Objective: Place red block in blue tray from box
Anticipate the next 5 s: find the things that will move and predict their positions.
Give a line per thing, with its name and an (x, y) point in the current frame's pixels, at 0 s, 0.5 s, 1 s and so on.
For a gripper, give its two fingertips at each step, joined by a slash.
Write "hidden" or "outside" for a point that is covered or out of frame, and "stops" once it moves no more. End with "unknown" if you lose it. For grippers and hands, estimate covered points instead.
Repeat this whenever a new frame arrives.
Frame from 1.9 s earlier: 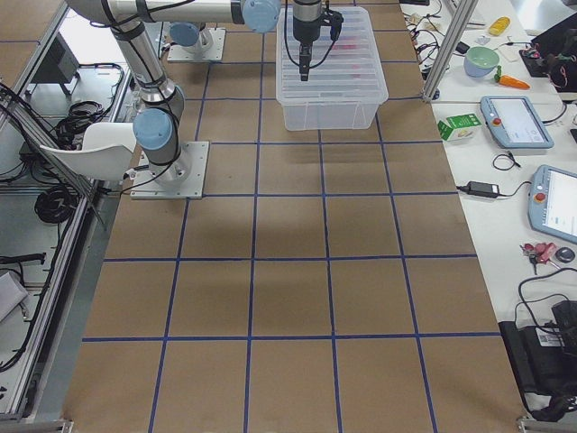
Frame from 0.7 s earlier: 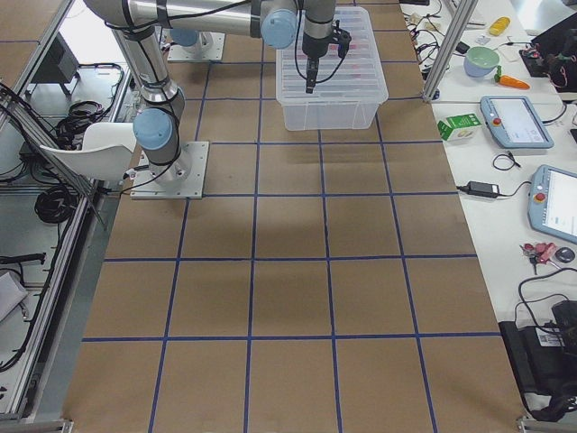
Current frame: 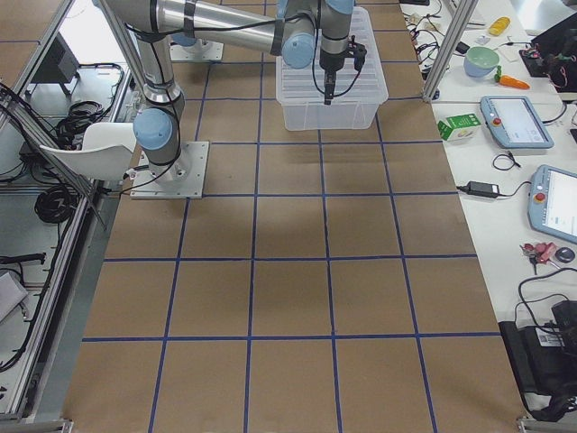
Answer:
clear ribbed plastic box lid: (327, 53) (327, 53) (327, 53) (328, 58) (329, 62) (330, 67) (332, 73) (333, 80) (332, 86) stops
robot's left gripper: outside outside outside outside outside outside outside outside outside/(304, 6) (303, 12)/(302, 23) (301, 24)/(301, 36)
robot's right gripper: (330, 88)/(329, 106) (331, 95)/(330, 113) (331, 99)/(330, 117) (332, 100)/(332, 118) (334, 108)/(333, 125) (337, 117)/(334, 135) (339, 126)/(337, 145) (339, 134)/(338, 153) (338, 141)/(338, 160) stops

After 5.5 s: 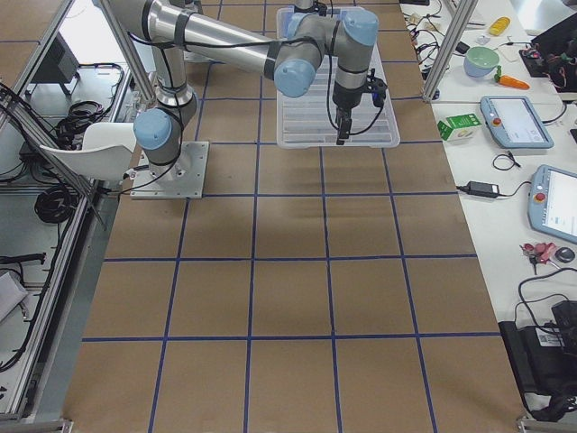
robot's left gripper: (300, 37)/(300, 48) (299, 43)/(299, 54) (298, 47)/(298, 58) (300, 52)/(300, 57) (305, 41)/(306, 45) (311, 17)/(311, 21) outside outside (317, 2)/(317, 6) (314, 14)/(314, 17) (313, 15)/(312, 20)
robot's right gripper: (339, 127)/(340, 147) (333, 92)/(336, 111) (329, 81)/(333, 99) (331, 79)/(335, 97) (330, 79)/(334, 97) (330, 81)/(334, 99) (332, 82)/(336, 100) (336, 94)/(338, 113) (341, 120)/(345, 140) (340, 146)/(344, 168) (334, 158)/(337, 180)

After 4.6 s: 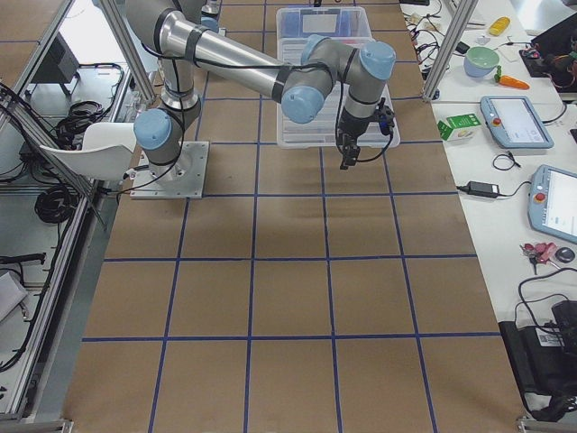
clear ribbed plastic box lid: (332, 90) (332, 90) (332, 89) (332, 85) (331, 80) (330, 74) (329, 67) (328, 59) (327, 55) stops
robot's left gripper: (314, 15)/(313, 18) (313, 14)/(312, 20) (312, 1)/(311, 9) outside outside outside outside outside stops
robot's right gripper: (339, 148)/(343, 171) (334, 159)/(337, 180) (333, 154)/(338, 176) (333, 149)/(338, 170) (331, 139)/(337, 159) (330, 132)/(336, 151) (329, 123)/(334, 141) (327, 113)/(332, 131) (326, 106)/(330, 124) stops

